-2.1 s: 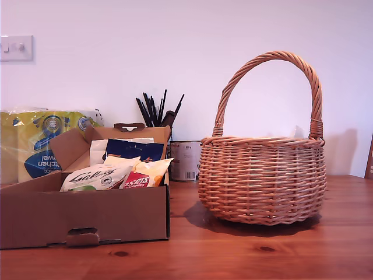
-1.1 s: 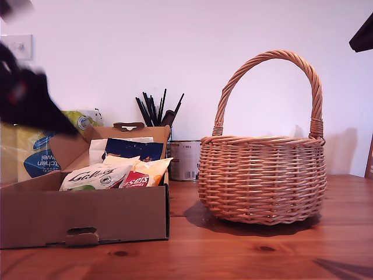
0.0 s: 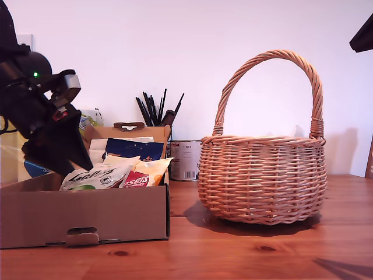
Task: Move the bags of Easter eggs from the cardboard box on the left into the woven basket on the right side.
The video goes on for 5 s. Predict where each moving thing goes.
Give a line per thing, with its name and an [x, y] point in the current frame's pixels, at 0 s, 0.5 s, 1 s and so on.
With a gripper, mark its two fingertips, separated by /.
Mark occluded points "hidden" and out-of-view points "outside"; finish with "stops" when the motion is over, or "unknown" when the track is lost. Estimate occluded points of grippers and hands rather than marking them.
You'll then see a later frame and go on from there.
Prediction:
white Galaxy bag: [93, 185] [98, 184] [114, 185] [114, 185] [131, 146] [162, 111] [197, 92] [228, 84] hidden hidden hidden
cardboard box: [87, 194] [90, 195] [93, 197] stops
woven basket: [263, 160] [263, 160] [263, 160] [263, 160] [263, 160] [263, 160] [265, 160] [269, 160] [272, 160] [275, 160] [275, 160]
left gripper: [91, 169]/[75, 176] [92, 162]/[80, 177] [116, 174]/[112, 175] [112, 175]/[109, 176] [131, 124]/[127, 125] [154, 85]/[151, 86] [195, 62]/[192, 64] [242, 55]/[237, 57] [251, 66]/[243, 72] [260, 78]/[249, 86] [247, 72]/[236, 81]

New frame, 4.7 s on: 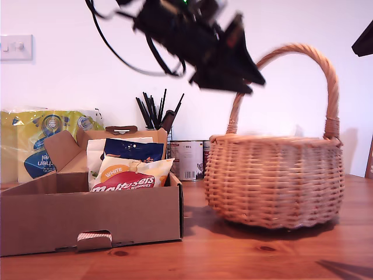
yellow and red Maltesers bag: [128, 185] [128, 185] [128, 185] [128, 185] [128, 185] [128, 185] [130, 184] [132, 186] [129, 190] [129, 193] [127, 194]
left gripper: [264, 83]/[251, 92] [226, 68]/[218, 75] [152, 72]/[149, 74] [89, 96]/[85, 99] [102, 131]/[89, 135] [115, 160]/[96, 164] [125, 166]/[108, 173] [132, 174]/[116, 181] [133, 195]/[120, 196] [134, 198]/[124, 199] [130, 201]/[122, 201]

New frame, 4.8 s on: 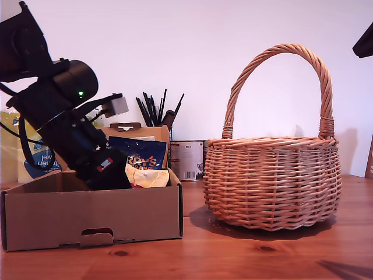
yellow and red Maltesers bag: [129, 195] [124, 193] [143, 172] [199, 119] [255, 67] [259, 111] [256, 155] [255, 163] stops
left gripper: [135, 201]/[126, 201] [123, 201]/[116, 202] [139, 179]/[134, 180] [198, 122]/[192, 124] [256, 66]/[251, 68] [261, 115]/[256, 115] [272, 125]/[255, 124] [249, 113]/[239, 114] [209, 107]/[204, 109] [162, 108]/[159, 109] [131, 110]/[128, 111]

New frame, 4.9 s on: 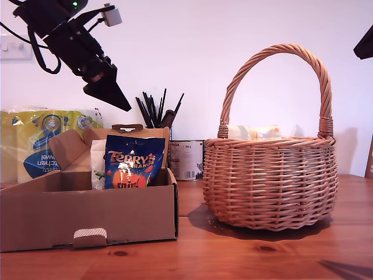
blue Terry's bag: [132, 171] [132, 171] [132, 171] [132, 173] [132, 175] [132, 175] [130, 174] [128, 173] [129, 173] [133, 96] [205, 56]
white chocolate egg bag: [123, 173] [123, 173] [123, 173] [122, 174] [121, 176] [121, 176] [120, 175] [120, 174] [120, 174] [125, 98] [193, 63]
cardboard box: [92, 195] [92, 195] [92, 195] [91, 200] [91, 204] [91, 207] [93, 208] [95, 208] [96, 208] stops
left gripper: [131, 109]/[128, 110] [132, 114]/[129, 115] [137, 143]/[134, 140] [135, 153]/[133, 147] [133, 164]/[131, 154] [133, 170]/[131, 160] [135, 171]/[132, 162] [138, 172]/[133, 164] [136, 174]/[133, 170] [139, 91]/[136, 89] [207, 51]/[204, 52]

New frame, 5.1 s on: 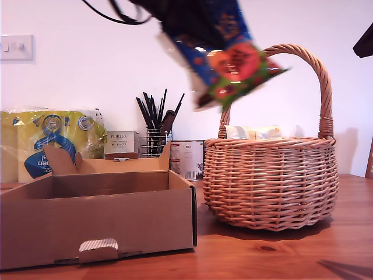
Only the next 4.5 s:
blue Terry's bag: [223, 51] [256, 96] [270, 124] [263, 132] [258, 135] [254, 137] stops
white chocolate egg bag: [210, 60] [242, 104] [258, 132] [254, 138] [252, 143] [249, 145] stops
woven basket: [271, 162] [270, 162] [280, 162] [273, 161] stops
left gripper: [224, 47]/[220, 47] [255, 93]/[250, 93] [274, 123]/[269, 123] [269, 113]/[252, 112] [244, 89]/[229, 90] [191, 72]/[187, 75] [111, 73]/[106, 74] [37, 50]/[34, 52] outside outside
right gripper: [353, 48]/[359, 58] [353, 48]/[359, 58] [354, 50]/[360, 59] [354, 50]/[360, 59] [353, 47]/[359, 57] [348, 41]/[354, 49] [343, 28]/[347, 34] [354, 16]/[358, 23] outside outside

